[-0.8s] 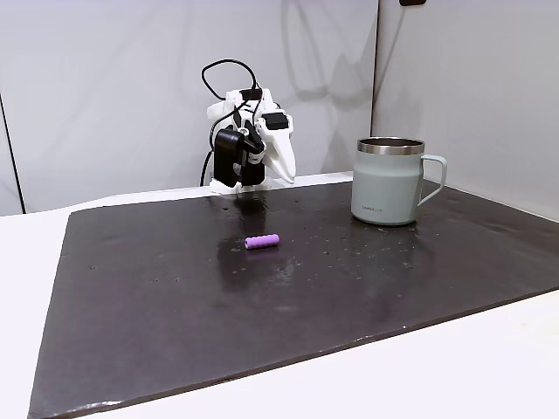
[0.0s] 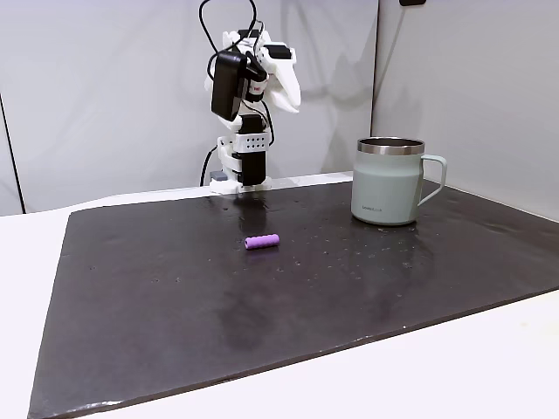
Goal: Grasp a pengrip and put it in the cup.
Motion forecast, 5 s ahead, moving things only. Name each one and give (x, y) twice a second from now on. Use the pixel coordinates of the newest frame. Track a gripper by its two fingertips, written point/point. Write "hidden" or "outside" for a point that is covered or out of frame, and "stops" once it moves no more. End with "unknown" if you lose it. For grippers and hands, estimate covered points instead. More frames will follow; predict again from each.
purple pen grip: (262, 242) (262, 242) (262, 242) (262, 242) (262, 242) (261, 241) (274, 217) (307, 160) (340, 103) hidden hidden
white robot gripper: (294, 112)/(299, 107) (287, 134)/(297, 133) (279, 157)/(296, 159) (272, 180)/(294, 184) (253, 206)/(274, 216) (249, 232)/(265, 243) (265, 218)/(274, 224) (299, 162)/(308, 164) (333, 106)/(341, 105) (354, 110)/(379, 100) (376, 114)/(417, 96)

